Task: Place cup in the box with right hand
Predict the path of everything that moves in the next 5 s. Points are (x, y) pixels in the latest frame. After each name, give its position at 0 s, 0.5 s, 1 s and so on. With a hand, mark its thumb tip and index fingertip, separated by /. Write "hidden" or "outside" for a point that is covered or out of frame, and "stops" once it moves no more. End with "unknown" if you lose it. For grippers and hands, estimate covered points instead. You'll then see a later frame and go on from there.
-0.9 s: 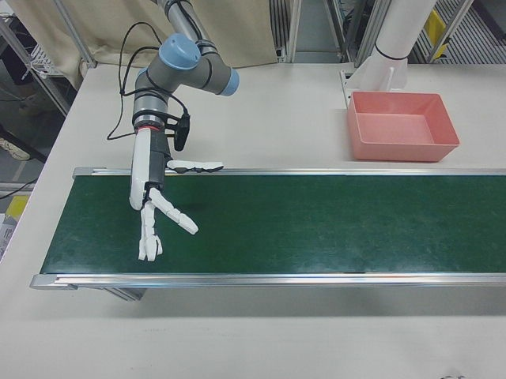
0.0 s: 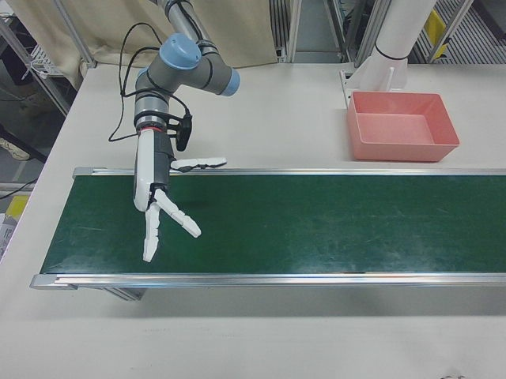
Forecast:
blue plastic cup: hidden hidden hidden hidden (502, 225) (455, 221) (409, 217) (348, 217) (286, 217) (258, 208) (255, 193)
white five-fingered robot hand: (225, 161)/(199, 235) (226, 162)/(199, 237) (227, 163)/(199, 239) (230, 167)/(203, 245) (233, 171)/(207, 252) (239, 178)/(214, 255) (245, 184)/(221, 259) (249, 183)/(228, 258) (253, 181)/(235, 256) (258, 176)/(244, 243) (264, 169)/(254, 221)

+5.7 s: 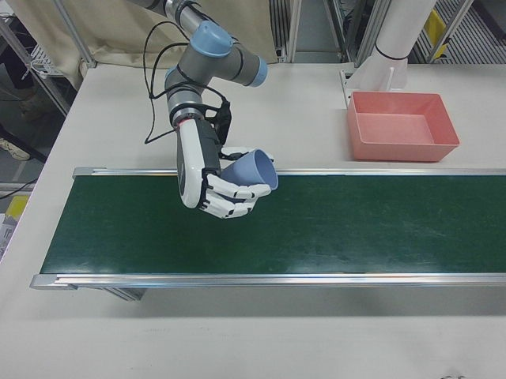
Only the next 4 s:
blue plastic cup: (250, 171) (334, 111) (392, 70) (406, 63) (419, 58) (376, 115) (373, 118) (370, 118) (367, 118)
white five-fingered robot hand: (273, 159)/(269, 189) (337, 98)/(359, 121) (383, 57)/(423, 76) (398, 48)/(441, 71) (413, 39)/(459, 67) (413, 27)/(459, 68) (418, 26)/(465, 69) (352, 67)/(372, 122) (279, 112)/(270, 179)

